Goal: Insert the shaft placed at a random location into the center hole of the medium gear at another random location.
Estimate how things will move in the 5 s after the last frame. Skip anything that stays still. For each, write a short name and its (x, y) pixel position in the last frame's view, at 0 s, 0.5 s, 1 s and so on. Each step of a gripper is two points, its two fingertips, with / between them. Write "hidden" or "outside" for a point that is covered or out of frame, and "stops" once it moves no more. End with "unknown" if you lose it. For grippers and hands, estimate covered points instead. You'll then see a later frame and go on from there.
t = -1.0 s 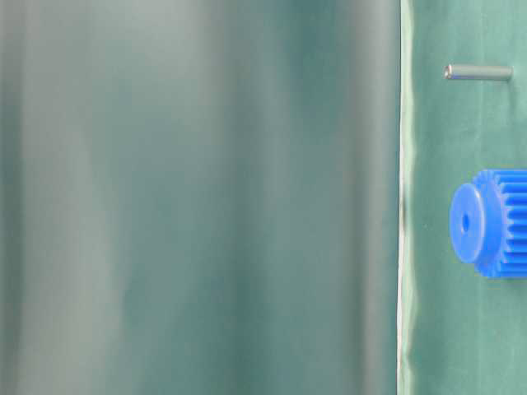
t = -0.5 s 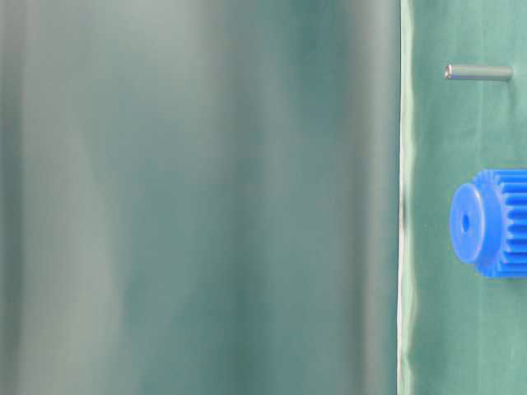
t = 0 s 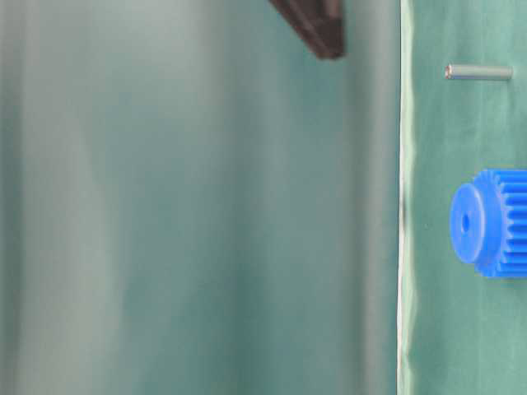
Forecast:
silver metal shaft: (478, 72) (478, 72) (478, 72) (477, 72) (415, 74) (389, 97) (388, 134) (387, 172) (387, 209) (410, 224) (428, 227)
black robot gripper: (337, 55)/(324, 56) (453, 68)/(428, 64) (460, 83)/(437, 77) (456, 83)/(448, 82) (392, 84)/(386, 83) (367, 107)/(362, 106) (365, 146)/(361, 145) (364, 184)/(360, 182) (364, 220)/(359, 219) (385, 237)/(381, 234) (404, 244)/(399, 241)

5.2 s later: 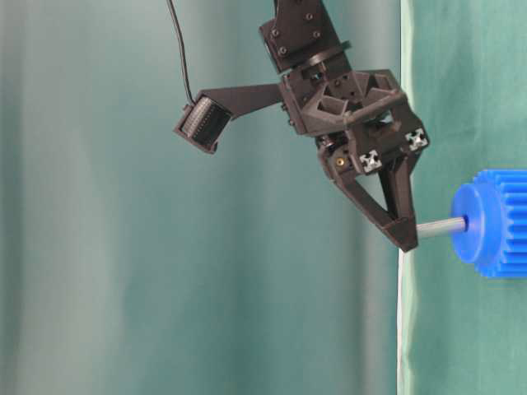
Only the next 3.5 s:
silver metal shaft: (433, 229) (397, 228) (397, 230) (441, 226) (467, 223) (484, 222) stops
black robot gripper: (409, 247)/(404, 244) (372, 244)/(368, 241) (371, 245)/(367, 243) (416, 243)/(411, 239) (443, 237)/(438, 234) (460, 235)/(453, 231) (463, 244)/(443, 231) (419, 243)/(395, 225)

